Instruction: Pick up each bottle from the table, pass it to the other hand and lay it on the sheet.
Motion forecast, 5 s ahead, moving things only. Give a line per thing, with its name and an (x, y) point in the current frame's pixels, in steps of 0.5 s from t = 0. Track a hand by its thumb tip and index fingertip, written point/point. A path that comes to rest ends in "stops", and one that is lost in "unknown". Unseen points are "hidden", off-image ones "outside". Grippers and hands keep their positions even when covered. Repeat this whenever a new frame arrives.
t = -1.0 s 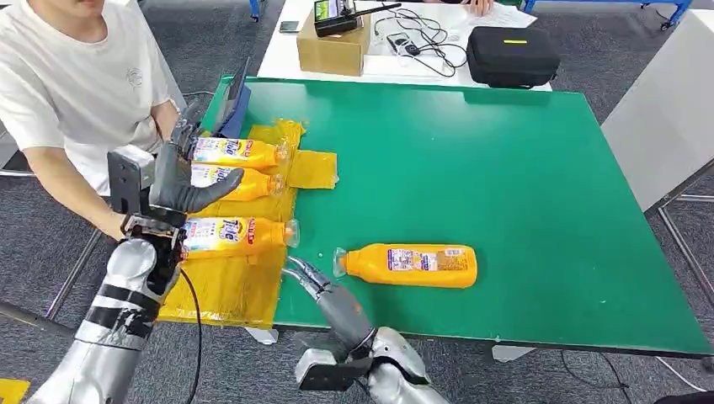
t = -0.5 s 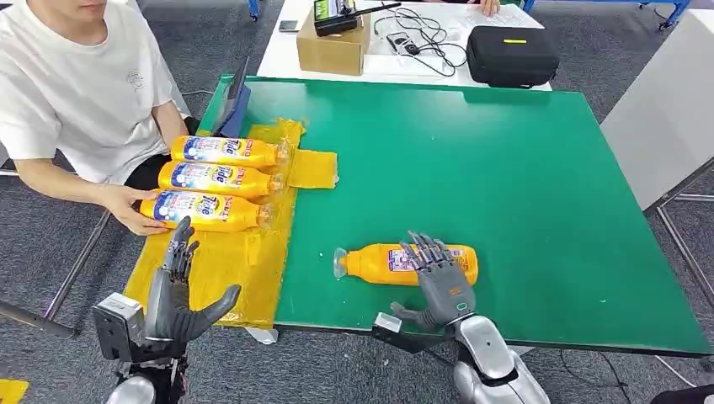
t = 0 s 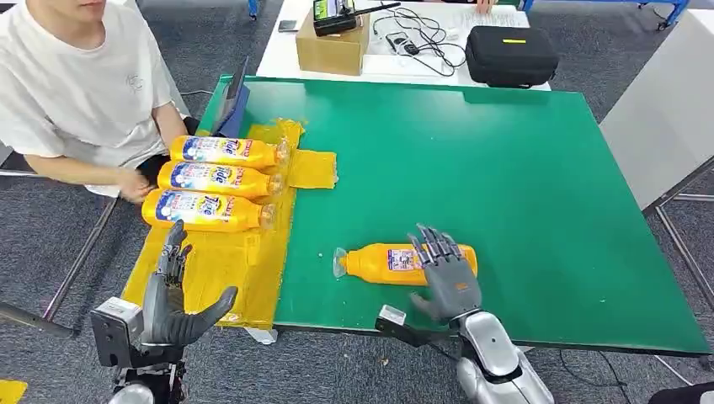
orange detergent bottle: (408, 264) (408, 262) (407, 256) (405, 254) (403, 254) (403, 247) (405, 237) (388, 236) (366, 238) (344, 239) (306, 266)
left robot hand: (234, 289)/(181, 222) (238, 286)/(184, 219) (241, 281)/(190, 216) (245, 278)/(197, 215) (253, 273)/(207, 208) (254, 274)/(210, 209) (256, 275)/(212, 210) (271, 287)/(232, 218) (290, 302)/(256, 228) (308, 317)/(280, 238) (307, 306)/(276, 232)
right robot hand: (412, 296)/(409, 235) (428, 289)/(436, 227) (438, 279)/(457, 220) (433, 276)/(444, 218) (415, 279)/(416, 219) (416, 270)/(423, 216) (423, 259)/(430, 221) (408, 262)/(414, 222) (388, 270)/(393, 221) (367, 277)/(373, 221) (340, 302)/(333, 242)

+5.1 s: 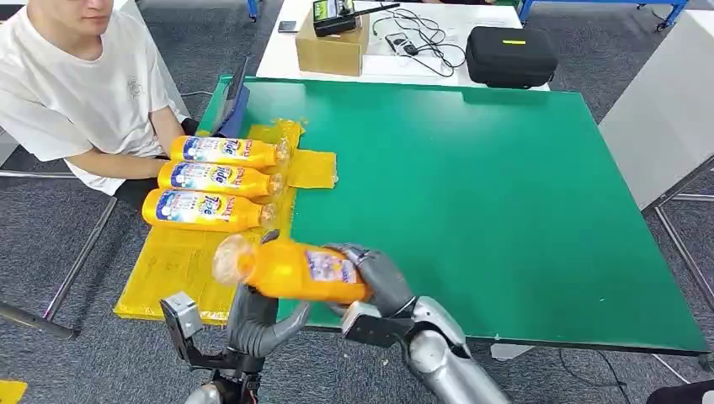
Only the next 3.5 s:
orange detergent bottle: (299, 271) (272, 258) (276, 255) (277, 249) (253, 233) (222, 232) (206, 250) (209, 252)
left robot hand: (307, 304)/(276, 231) (300, 295)/(273, 228) (301, 292)/(263, 236) (298, 284)/(252, 240) (268, 259)/(235, 218) (239, 248)/(219, 210) (227, 254)/(217, 225) (229, 261)/(224, 225)
right robot hand: (335, 307)/(325, 247) (305, 305)/(297, 239) (294, 303)/(295, 231) (289, 301)/(297, 225) (320, 283)/(327, 221) (350, 266)/(351, 219) (356, 266)/(354, 222) (357, 264)/(354, 220)

